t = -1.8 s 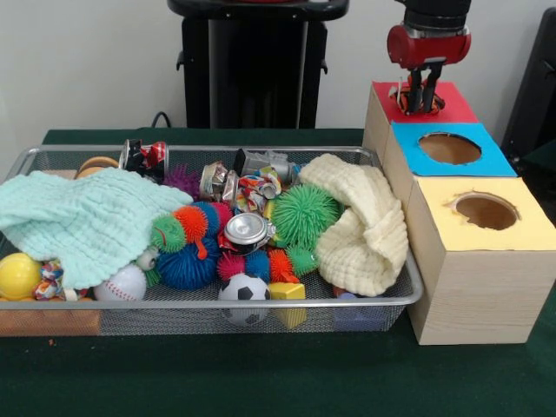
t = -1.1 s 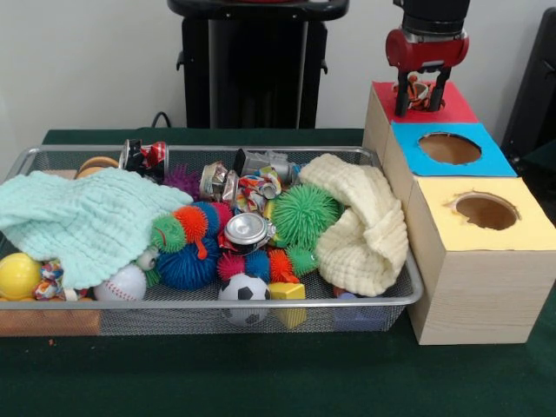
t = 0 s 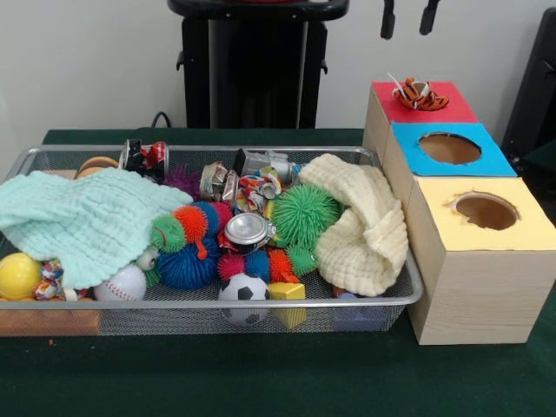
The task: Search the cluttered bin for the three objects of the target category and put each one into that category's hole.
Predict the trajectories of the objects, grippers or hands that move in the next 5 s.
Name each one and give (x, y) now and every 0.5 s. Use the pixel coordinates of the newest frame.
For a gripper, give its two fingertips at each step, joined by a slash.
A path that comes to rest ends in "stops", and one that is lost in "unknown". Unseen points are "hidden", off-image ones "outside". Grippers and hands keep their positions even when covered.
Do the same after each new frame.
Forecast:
mint green cloth: (89, 222) (89, 222) (89, 222) (89, 222) (89, 222) (89, 222) (89, 222) (89, 222) (88, 219) (93, 216) (119, 204)
gripper: (417, 33)/(390, 37) (392, 44)/(363, 48) (340, 71)/(311, 76) (280, 112)/(249, 121) (260, 147)/(231, 162) (216, 184)/(189, 201) (152, 195)/(122, 210) (107, 217)/(75, 232) (83, 247)/(73, 252) (88, 244)/(88, 244) (179, 180)/(179, 180)

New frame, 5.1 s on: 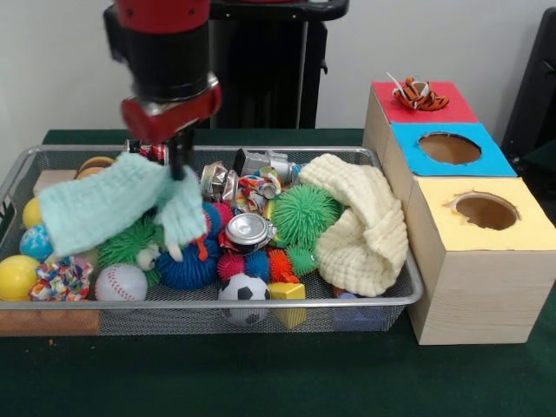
mint green cloth: (124, 202) (271, 204) (275, 207) (259, 202) (256, 203) (262, 208) stops
brown monkey plush: hidden (129, 190) (129, 190) (129, 190) (129, 190) (129, 190) (129, 190) (131, 190) (139, 191) (142, 191) (187, 154)
multicoloured spiky caterpillar toy: (194, 226) (204, 241) stops
gripper: (193, 173)/(193, 173) (329, 148)/(329, 148) (322, 151)/(322, 151) (267, 148)/(257, 153) (256, 144)/(233, 155) (214, 134)/(189, 145) (133, 145)/(105, 154) (133, 181)/(105, 191) (147, 191)/(124, 200) (136, 194)/(135, 194) (181, 151)/(180, 152)

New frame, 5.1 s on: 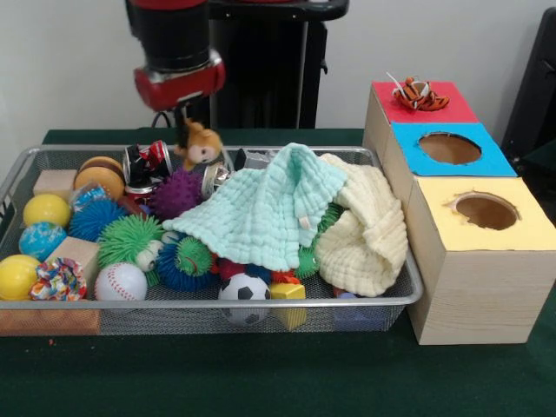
brown monkey plush: (198, 145) (311, 113) (389, 90) (370, 61) (376, 44) (385, 30) (398, 33) (407, 47) (413, 64) (412, 79) (410, 88)
gripper: (191, 145)/(191, 146) (312, 112)/(311, 112) (384, 88)/(384, 88) (365, 59)/(364, 59) (368, 39)/(367, 39) (382, 30)/(381, 30) (393, 30)/(393, 30) (403, 47)/(402, 48) (408, 64)/(407, 64) (401, 84)/(401, 85) (400, 98)/(399, 98)

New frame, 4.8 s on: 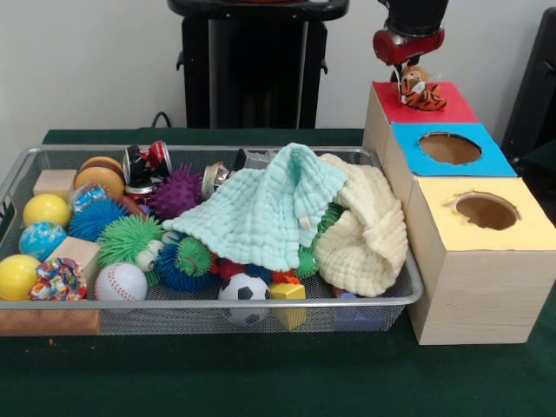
striped tiger plush: (421, 96) (421, 96) (421, 96) (421, 96) (425, 95) (426, 99) (423, 104) (421, 109) stops
brown monkey plush: (409, 84) (410, 94) (412, 72) (420, 67) (442, 71) (449, 74) (440, 80) (430, 96) (430, 103) stops
gripper: (400, 92)/(399, 92) (402, 98)/(401, 99) (405, 67)/(404, 68) (414, 66)/(413, 66) (433, 71)/(432, 72) (442, 75)/(442, 76) (430, 79)/(429, 80) (422, 98)/(421, 98) (424, 103)/(423, 104) stops

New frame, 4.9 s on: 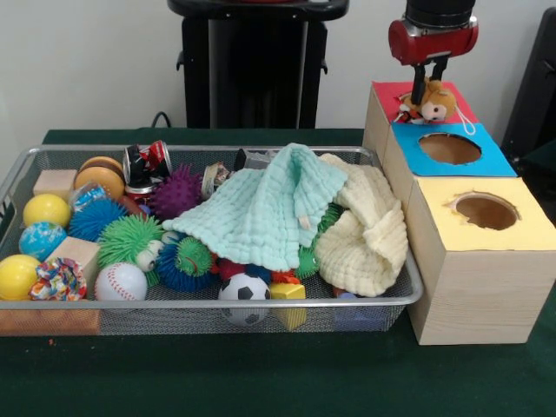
brown monkey plush: (430, 102) (428, 98) (424, 88) (414, 76) (409, 72) (409, 74) (415, 82) (422, 74) (434, 66) (446, 85) (435, 101)
gripper: (423, 104)/(422, 104) (421, 100)/(420, 100) (416, 93)/(415, 93) (405, 80)/(404, 81) (401, 76)/(400, 76) (400, 76)/(399, 76) (407, 81)/(407, 81) (416, 76)/(415, 76) (426, 59)/(425, 59) (439, 87)/(439, 87) (429, 101)/(428, 102)

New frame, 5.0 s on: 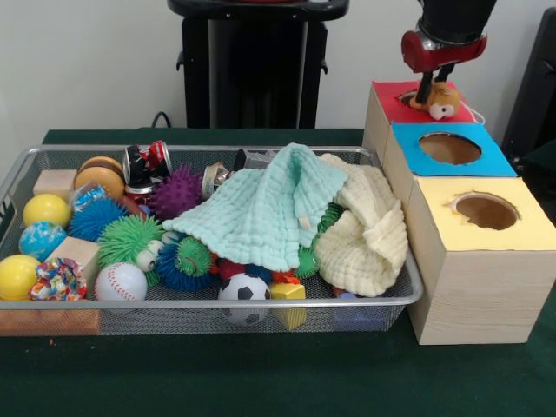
brown monkey plush: (435, 101) (428, 99) (426, 99) (426, 94) (427, 93) (427, 93) (427, 93) (427, 93) (426, 96) (426, 96) (428, 89)
gripper: (424, 103)/(423, 103) (423, 102)/(399, 108) (423, 98)/(400, 104) (415, 51)/(389, 58) (419, 24)/(394, 31) (422, 38)/(398, 44) (413, 61)/(413, 61) (412, 88)/(412, 88) (410, 124)/(410, 124) (411, 122)/(411, 122) (436, 77)/(436, 77)

